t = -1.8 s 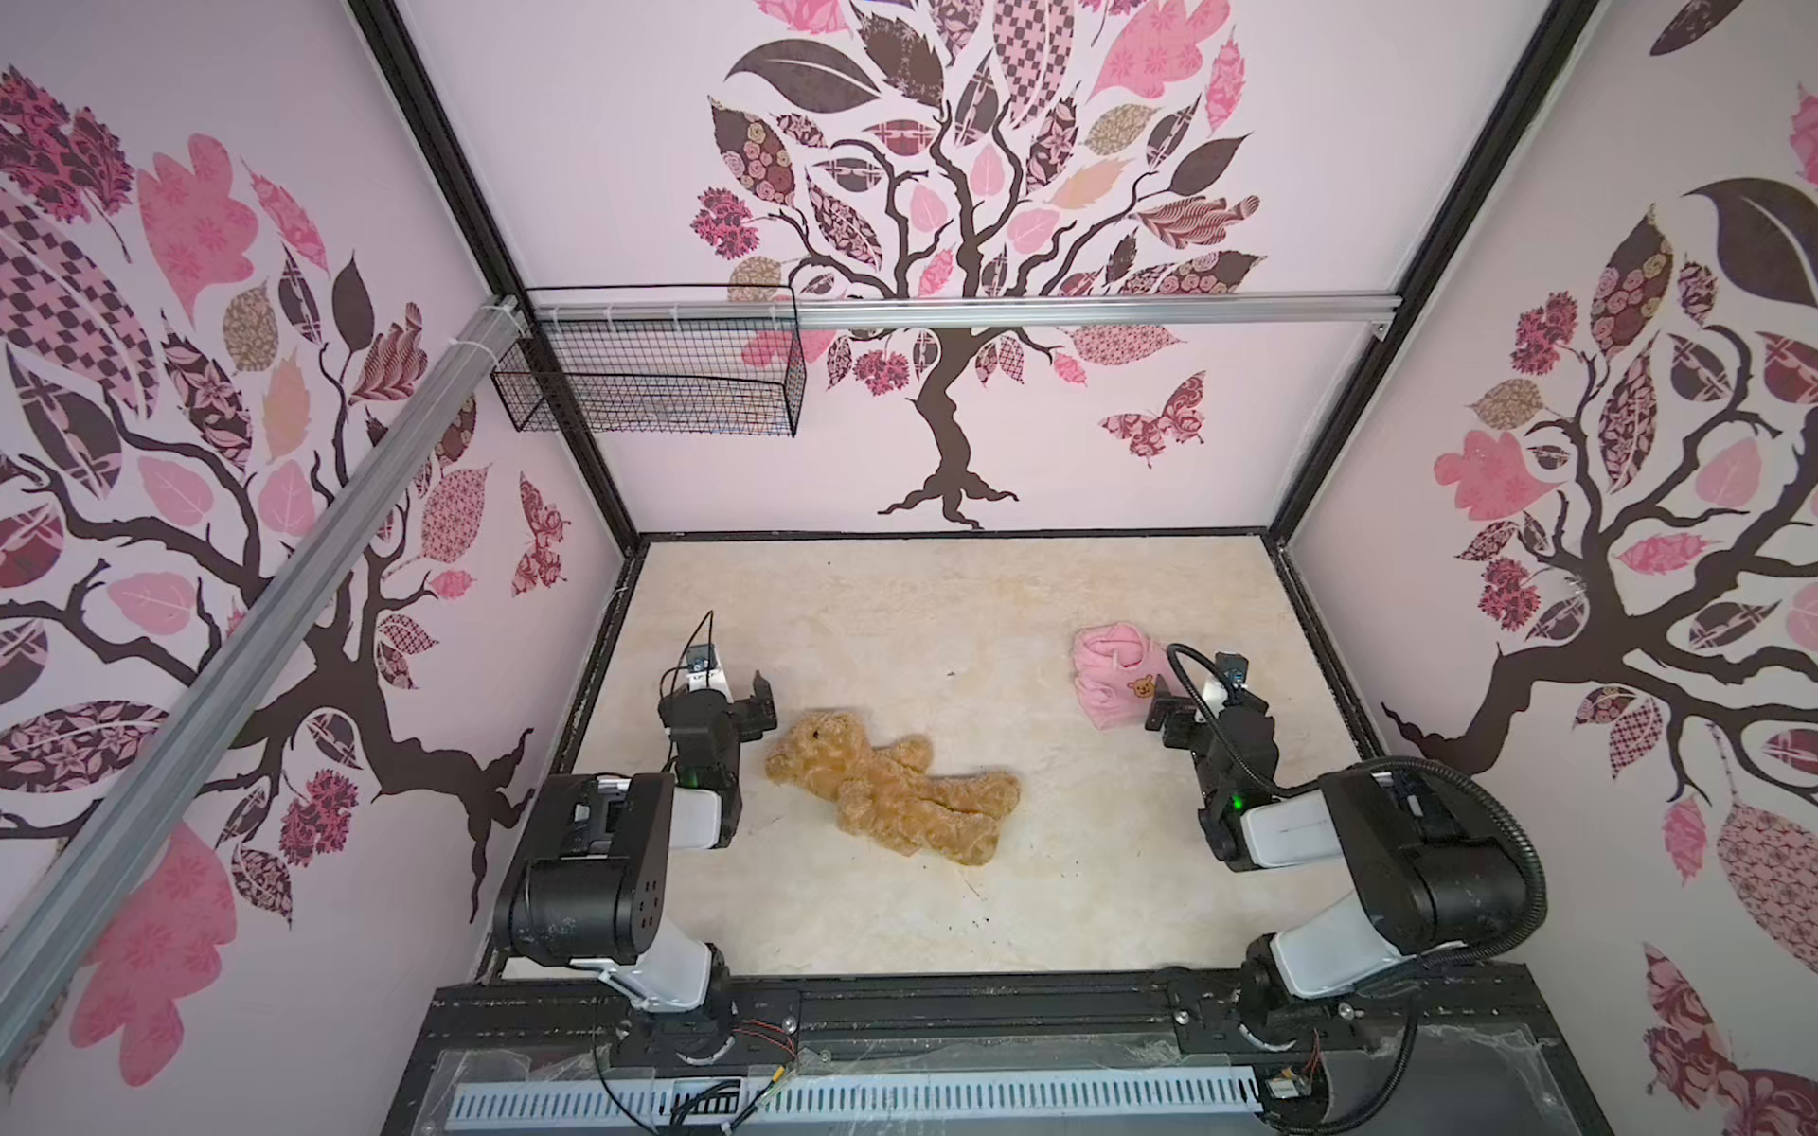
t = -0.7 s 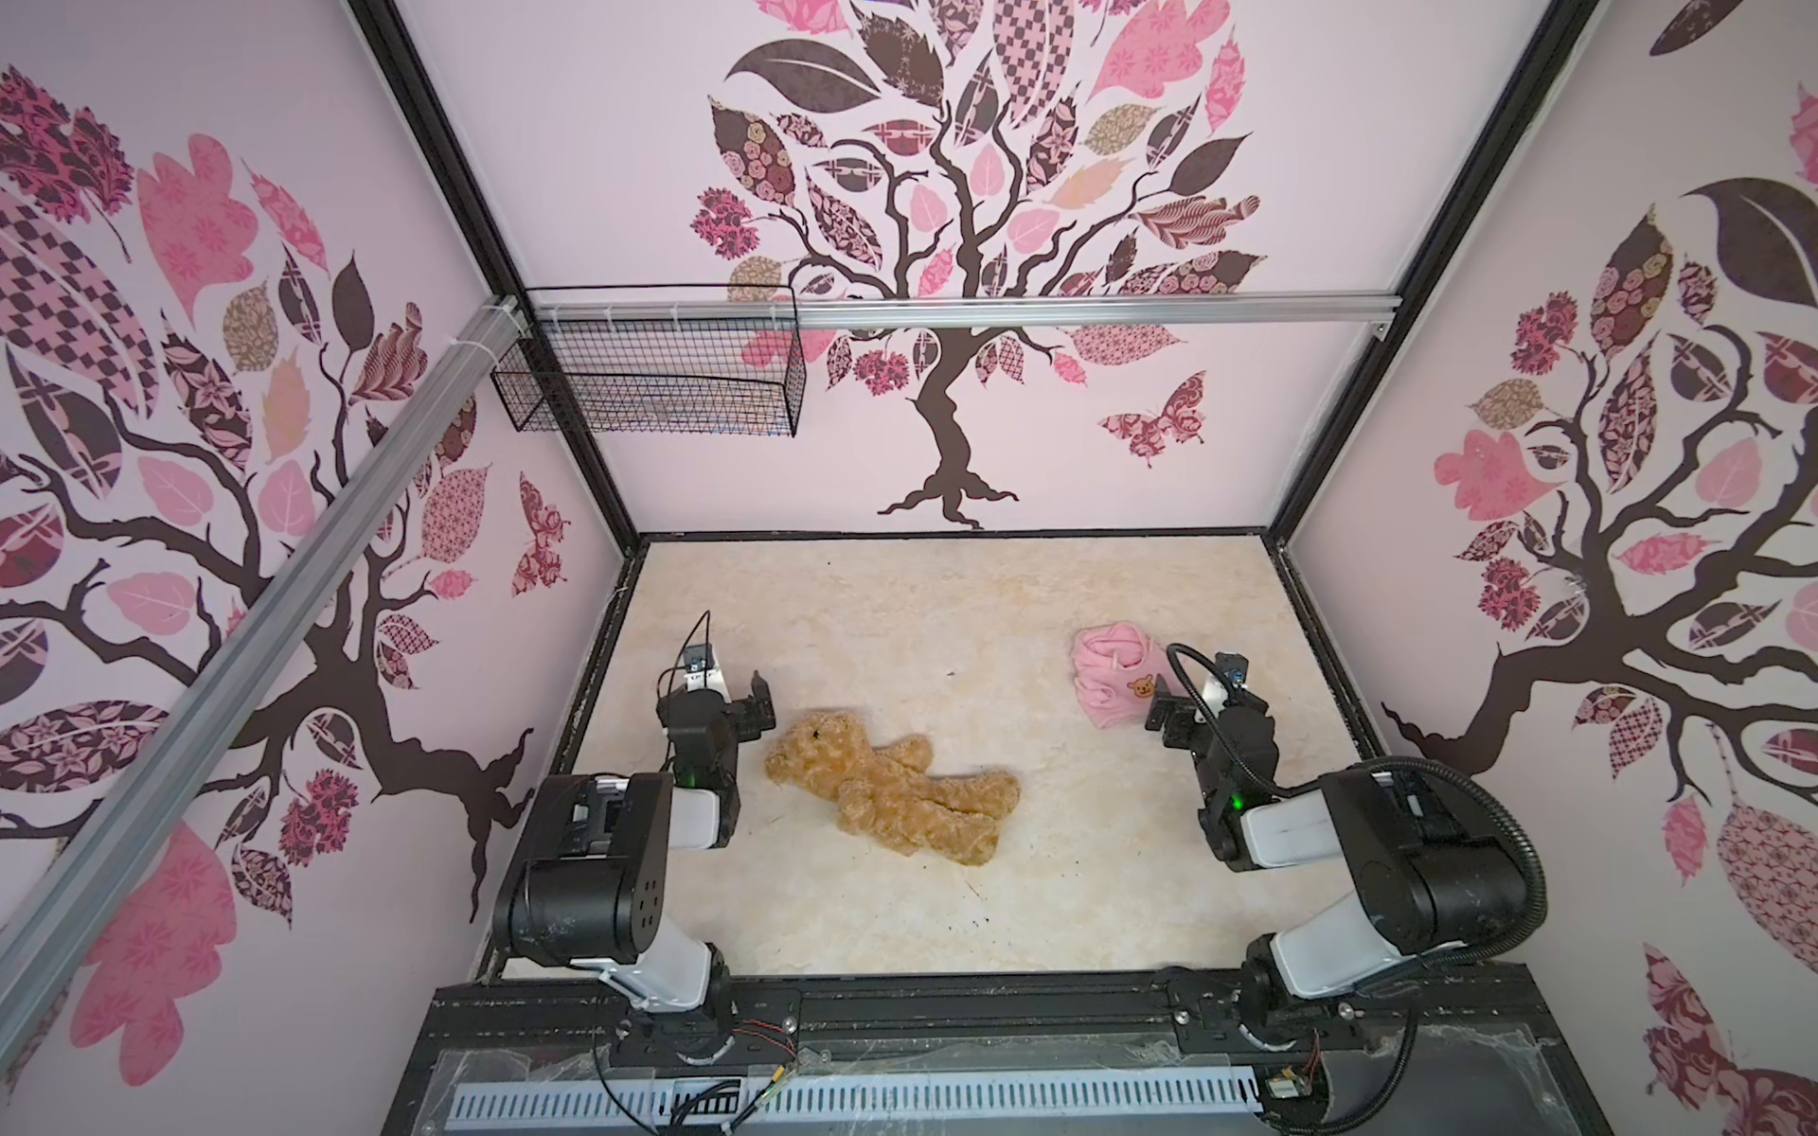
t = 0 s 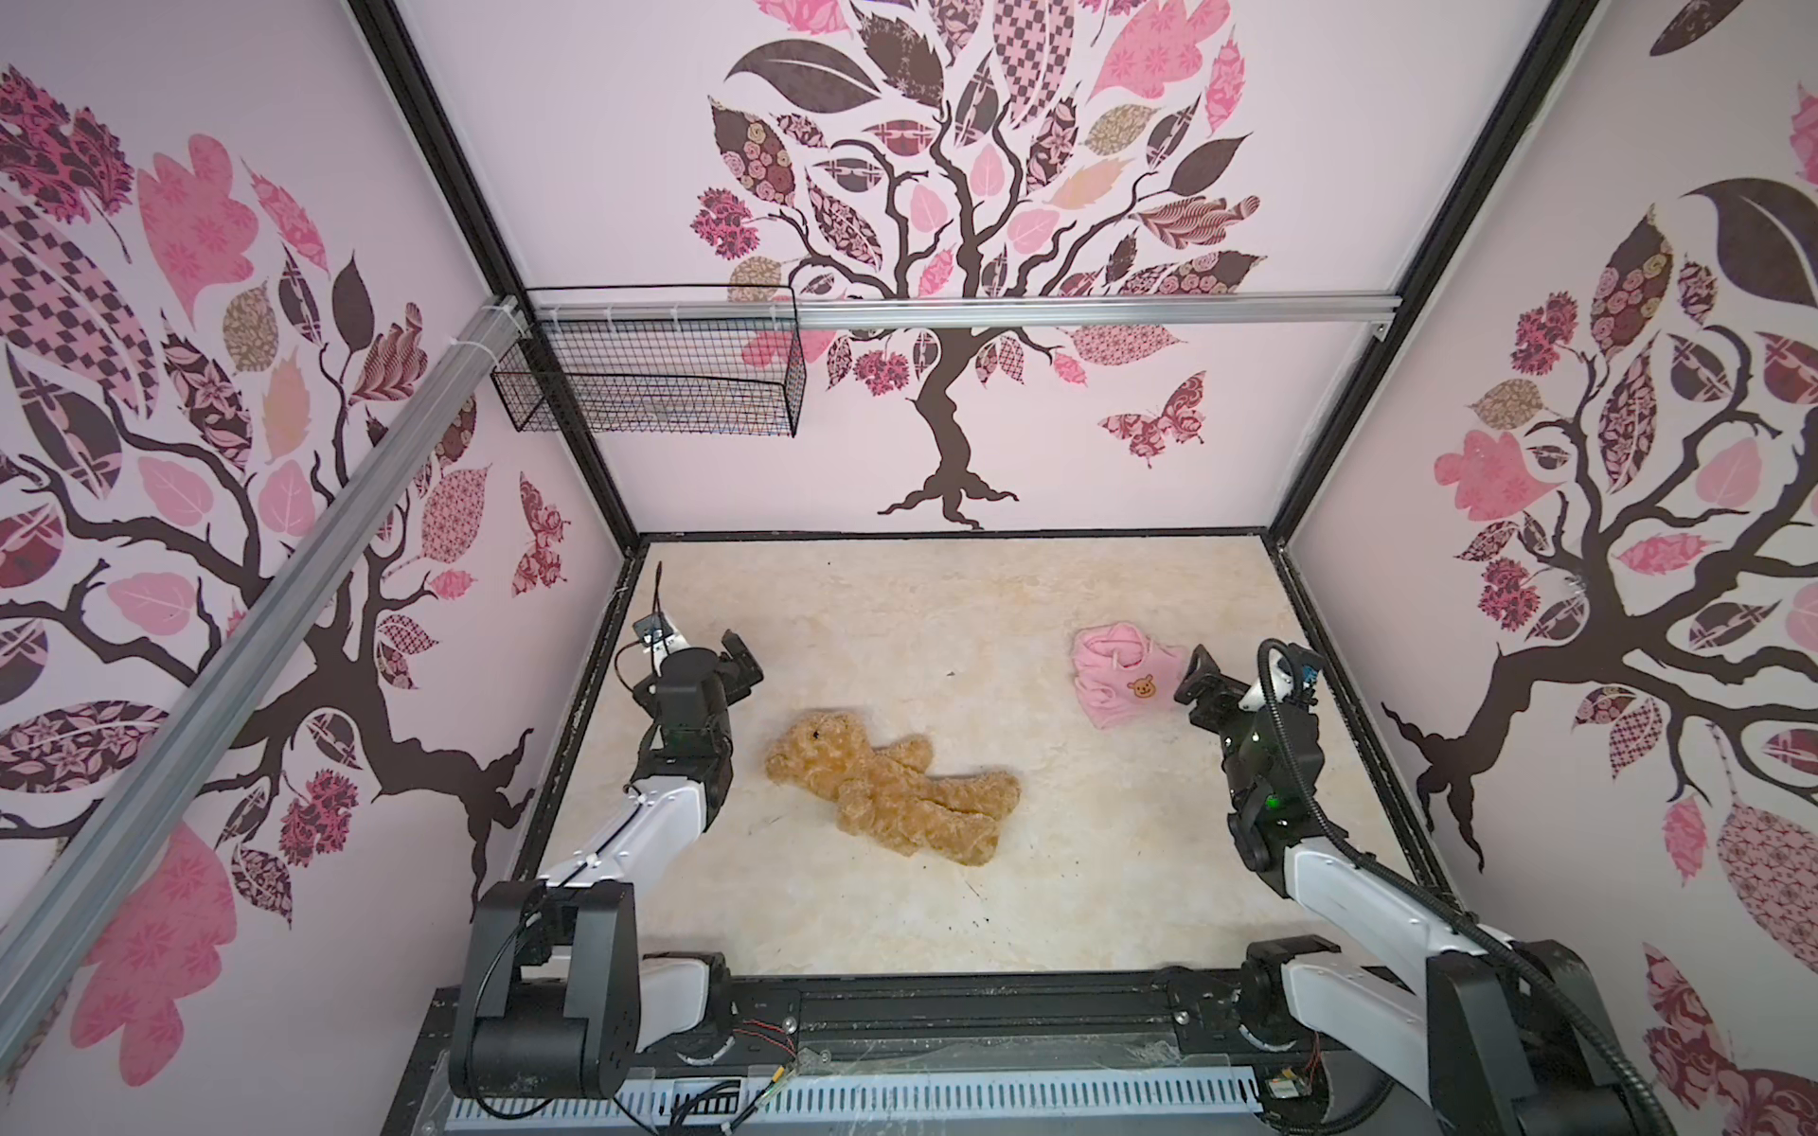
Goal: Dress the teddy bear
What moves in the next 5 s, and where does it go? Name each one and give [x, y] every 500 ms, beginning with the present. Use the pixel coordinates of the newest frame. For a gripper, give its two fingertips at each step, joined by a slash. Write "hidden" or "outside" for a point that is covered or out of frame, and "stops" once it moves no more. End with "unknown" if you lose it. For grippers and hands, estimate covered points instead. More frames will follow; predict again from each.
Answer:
brown teddy bear: [889, 787] [889, 787] [920, 798] [927, 778] [929, 755] [919, 725] [946, 724] [1031, 775] [1057, 787] stops
robot's left gripper: [667, 667]/[730, 633] [743, 717]/[790, 675] [845, 783]/[883, 752] [912, 755]/[919, 751] [919, 686]/[926, 689] [888, 662]/[899, 660] [914, 687]/[928, 678] [983, 738]/[1007, 720] [959, 706]/[1003, 685] [908, 679]/[960, 673] [905, 686]/[958, 680]
robot's right gripper: [1194, 648]/[1256, 672] [973, 740]/[1020, 718] [919, 811]/[946, 790] [938, 810]/[978, 785] [1005, 743]/[1049, 718] [1005, 739]/[1057, 717] [1060, 684]/[1119, 687] [1115, 628]/[1163, 649] [1122, 643]/[1129, 646] [1123, 640]/[1137, 646] [1122, 639]/[1146, 647]

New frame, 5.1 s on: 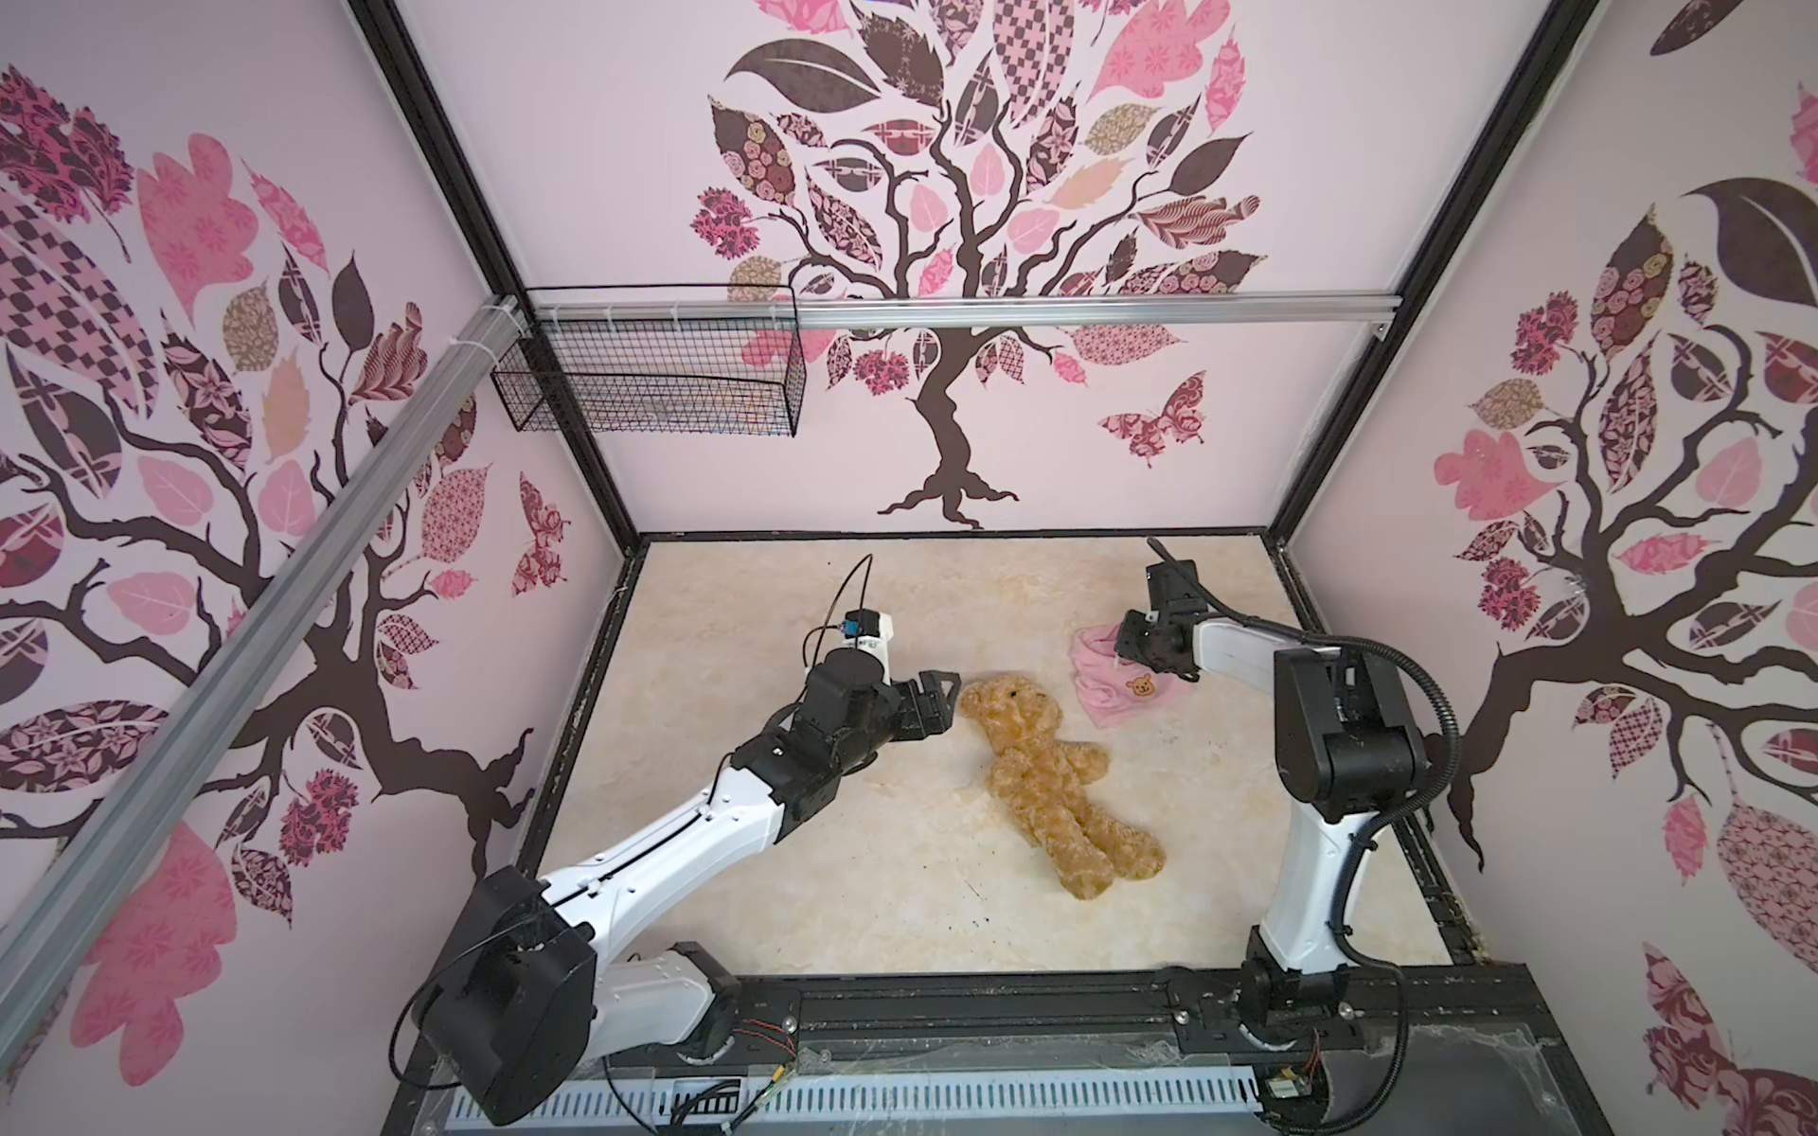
small pink hoodie: [1125, 673] [1125, 684] [1091, 681] [1058, 677] [1049, 683] [1003, 707] [939, 770] [906, 779] stops
robot's left gripper: [905, 686]/[958, 680] [891, 679]/[944, 672] [948, 679]/[989, 717] [1019, 665]/[1045, 705] [1035, 648]/[1056, 677] [1017, 665]/[1018, 666] [923, 728]/[924, 729] [847, 723]/[880, 737] [862, 718]/[912, 740] [871, 748]/[919, 766] [894, 765]/[936, 806]
robot's right gripper: [1127, 641]/[1145, 648] [1146, 660]/[1147, 661] [1110, 629]/[1111, 629] [1063, 621]/[1063, 621] [1051, 621]/[1051, 621] [1047, 640]/[1057, 649] [1060, 666]/[1083, 672] [1061, 694]/[1089, 700] [1012, 731]/[1067, 728] [987, 739]/[1040, 734] [992, 735]/[1043, 735]

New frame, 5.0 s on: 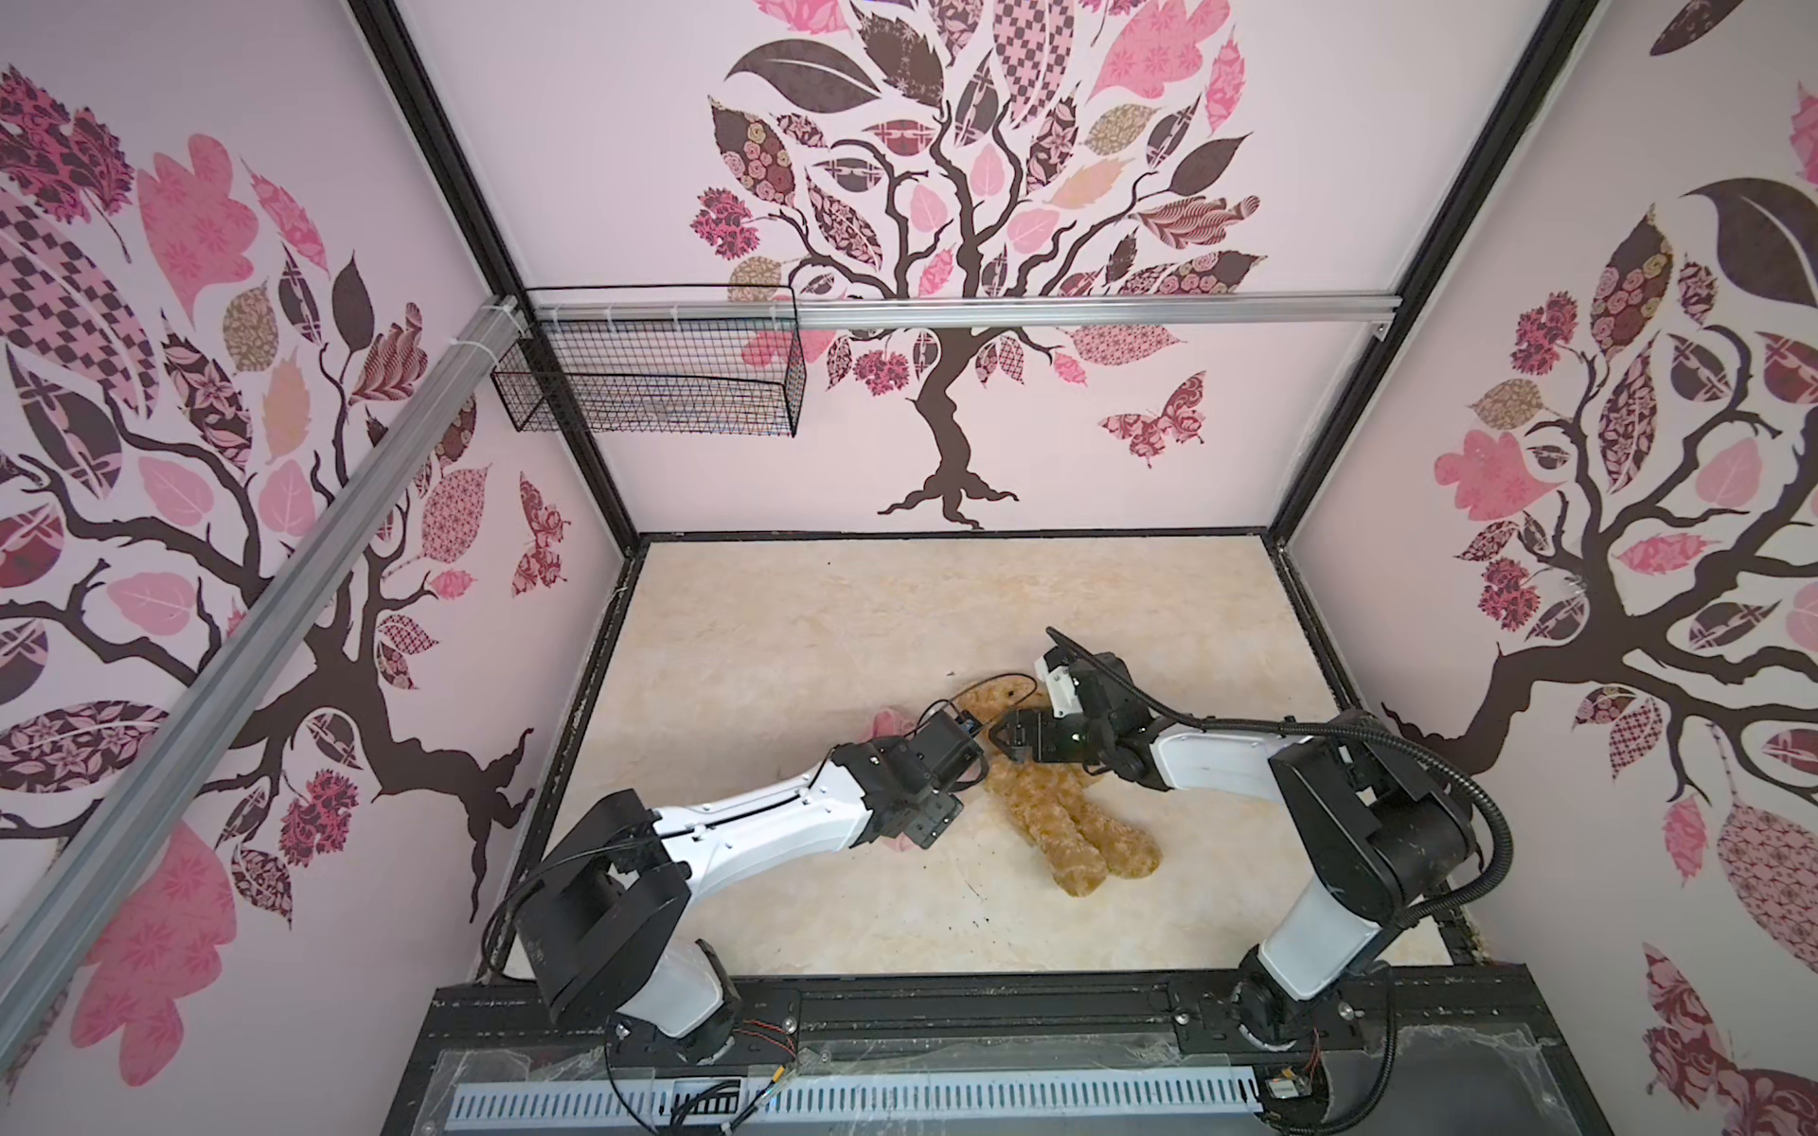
brown teddy bear: [1048, 787] [1054, 787] [1056, 787] [1053, 787] [1046, 780] [1073, 808] [1043, 886] [1031, 886] [1027, 864] stops
robot's left gripper: [894, 765]/[936, 806] [904, 761]/[932, 792] [922, 764]/[924, 765] [905, 755]/[906, 756] [909, 757]/[911, 757] [882, 745]/[884, 745] [900, 748]/[902, 749] [911, 775]/[912, 776] [922, 782]/[924, 784] stops
robot's right gripper: [992, 735]/[1043, 735] [994, 733]/[1043, 735] [994, 733]/[1043, 735] [1004, 727]/[1053, 730] [997, 730]/[1043, 734] [1024, 740]/[1037, 739] [978, 864]/[984, 856] [952, 840]/[957, 833] [969, 813]/[976, 807] [961, 802]/[969, 797] [981, 780]/[989, 776]

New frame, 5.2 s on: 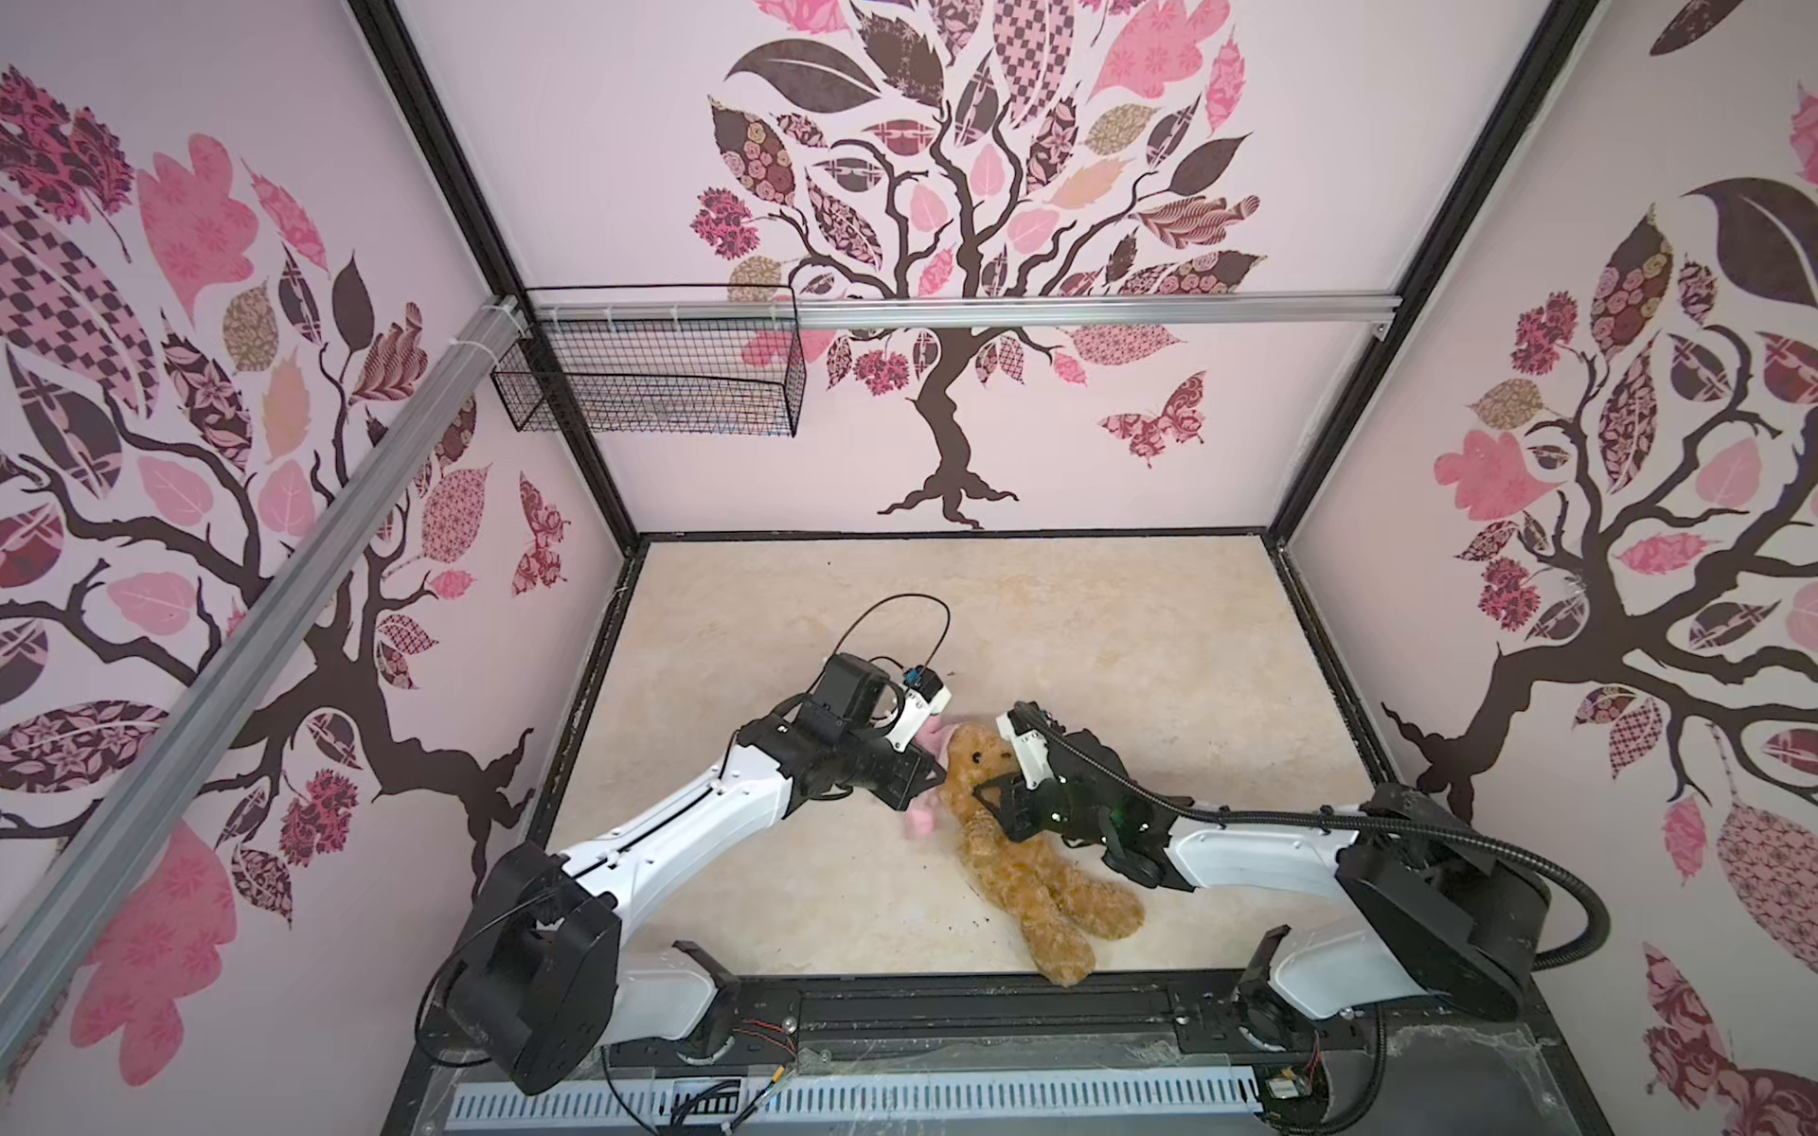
robot's left gripper: [942, 776]/[943, 777] [969, 745]/[971, 746] [988, 762]/[994, 765] [985, 751]/[1000, 755] [969, 728]/[994, 741] [914, 729]/[928, 735] [926, 752]/[939, 757] [916, 757]/[931, 764] [934, 747]/[954, 753] [935, 750]/[949, 754] [944, 772]/[965, 779]

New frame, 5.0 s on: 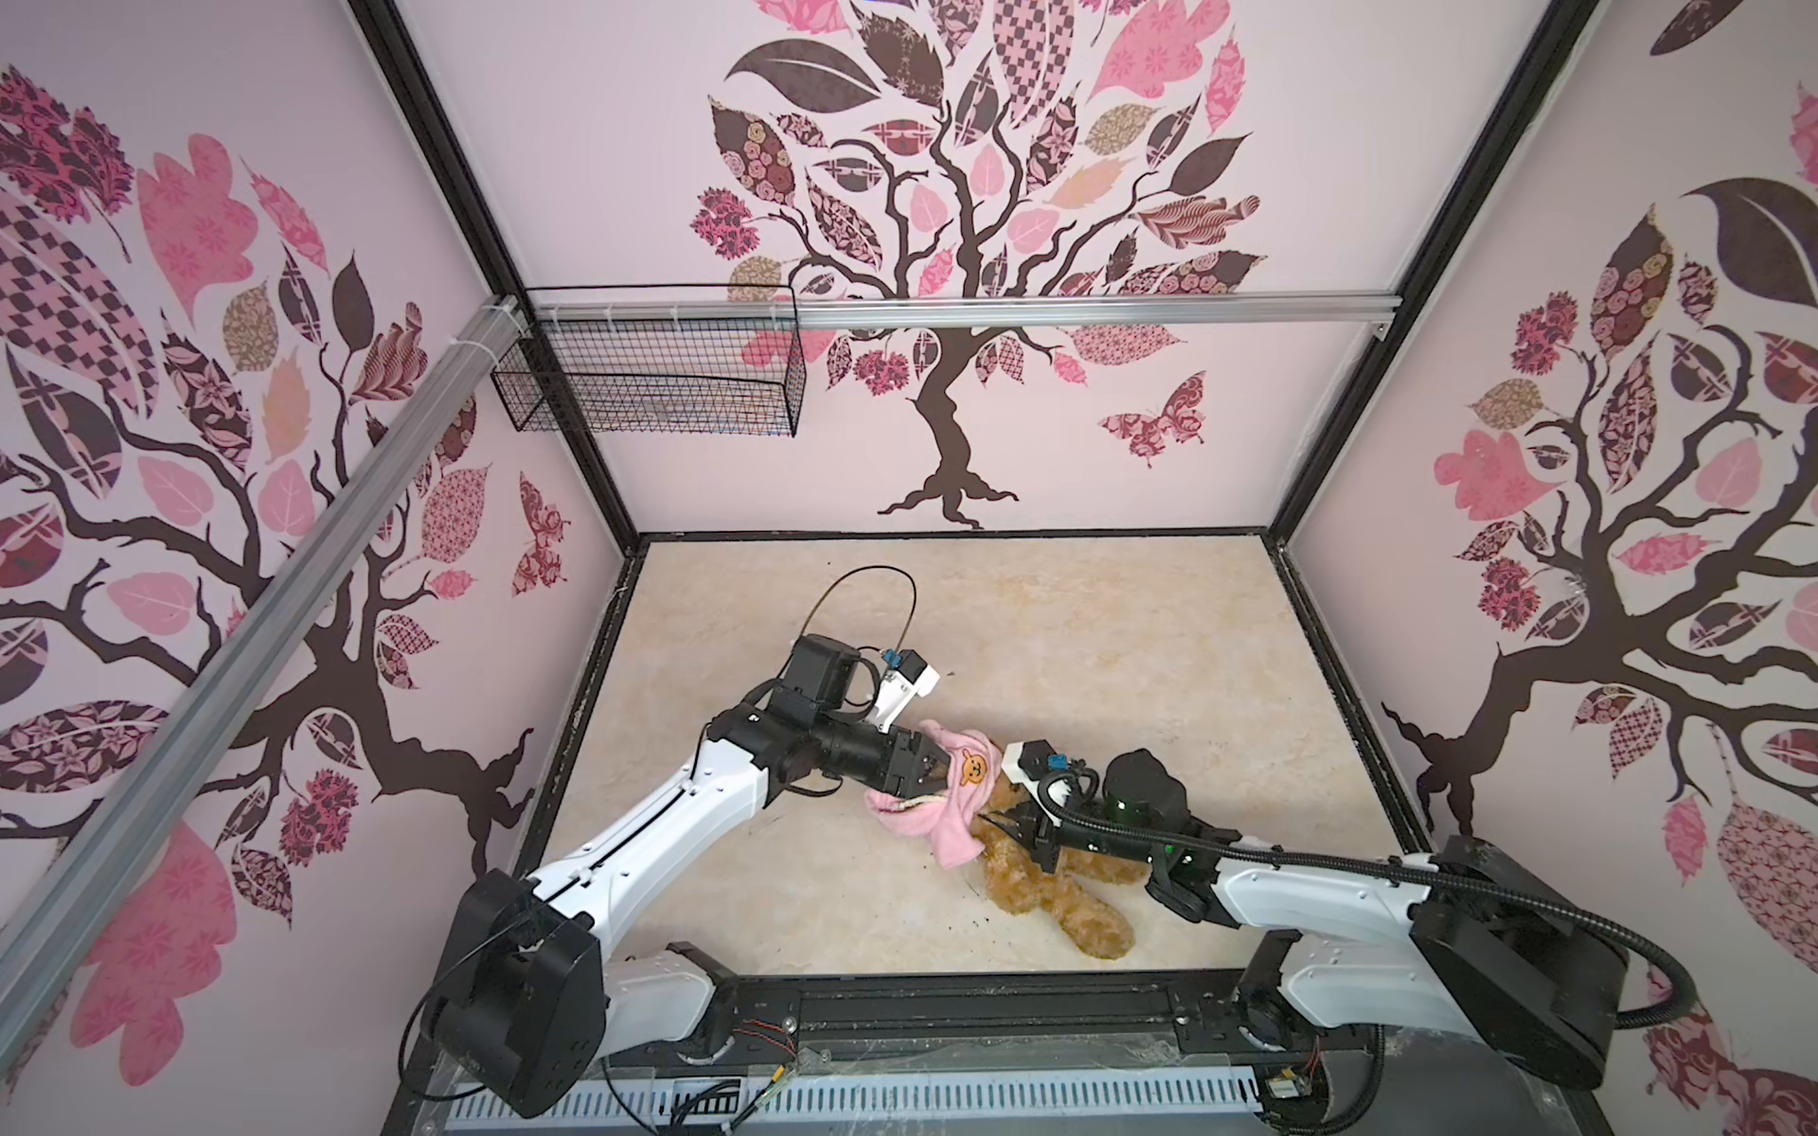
brown teddy bear: [1023, 843] [1022, 830] [1020, 815] [1016, 815] [1007, 801] [988, 755] [988, 753] [993, 755] [1003, 762] [1004, 773] [1001, 783]
small pink hoodie: [940, 787] [940, 787] [940, 778] [945, 775] [938, 767] [929, 750] [932, 760] [939, 751] [958, 735] [954, 738] [932, 753]
robot's left gripper: [944, 772]/[965, 779] [951, 781]/[978, 789] [941, 770]/[965, 773] [950, 763]/[971, 765] [954, 762]/[958, 763] [933, 720]/[935, 724] [940, 743]/[942, 747] [937, 748]/[938, 752] [942, 751]/[944, 756] [939, 728]/[941, 731] [929, 755]/[931, 756]
robot's right gripper: [970, 808]/[974, 797] [970, 800]/[975, 789] [974, 771]/[979, 761] [970, 767]/[976, 757] [963, 777]/[978, 754] [1013, 768]/[1048, 731] [952, 735]/[962, 722] [953, 717]/[954, 716] [1009, 686]/[1010, 686] [1018, 711]/[1019, 711] [1000, 730]/[1012, 727]

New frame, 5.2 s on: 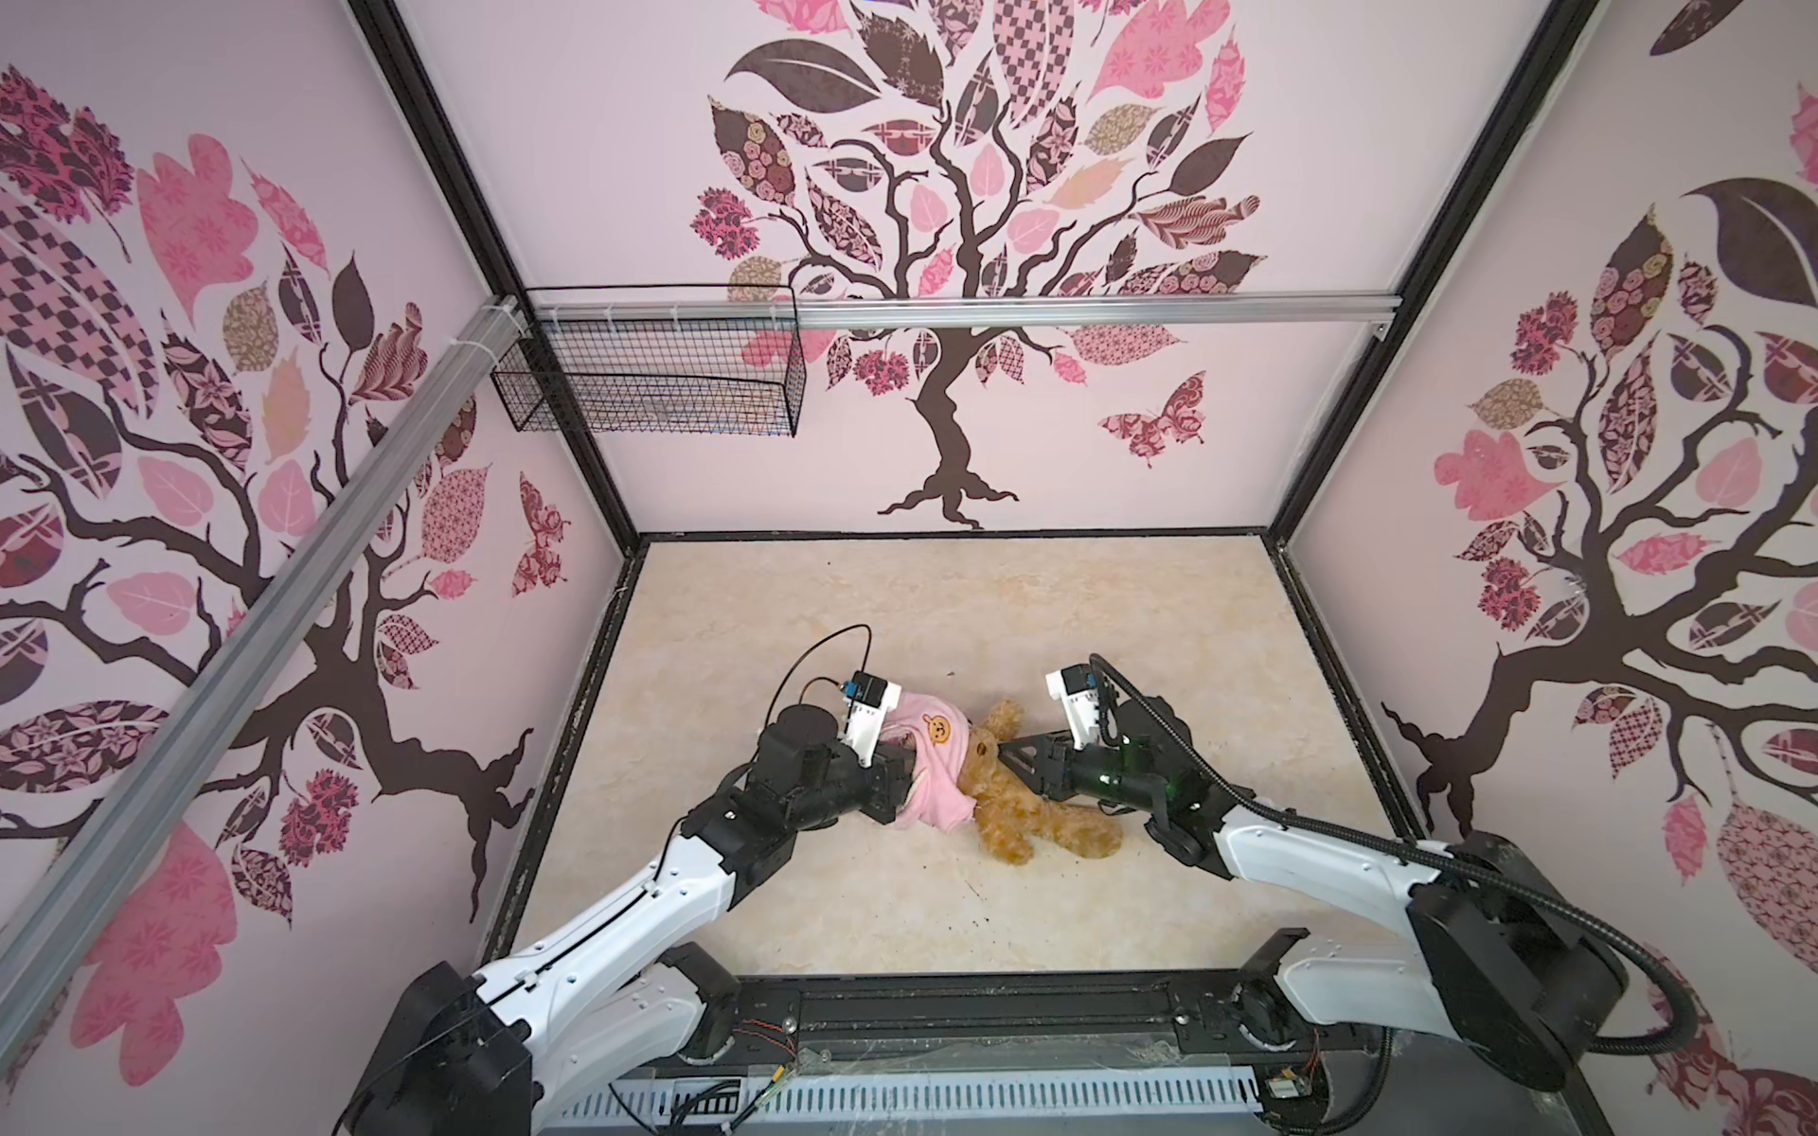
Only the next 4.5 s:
brown teddy bear: [1000, 787] [998, 787] [997, 788] [999, 778] [1004, 791] [997, 800] [994, 801] [982, 808] [978, 826] [990, 826]
robot's right gripper: [996, 750]/[1010, 746] [993, 766]/[1002, 764] [996, 776]/[1003, 773] [1003, 770]/[1017, 755] [1015, 747]/[1029, 729] [1000, 748]/[1004, 737] [975, 742]/[978, 735] [1011, 713]/[1012, 713] [1017, 736]/[1017, 736] [984, 714]/[985, 714]

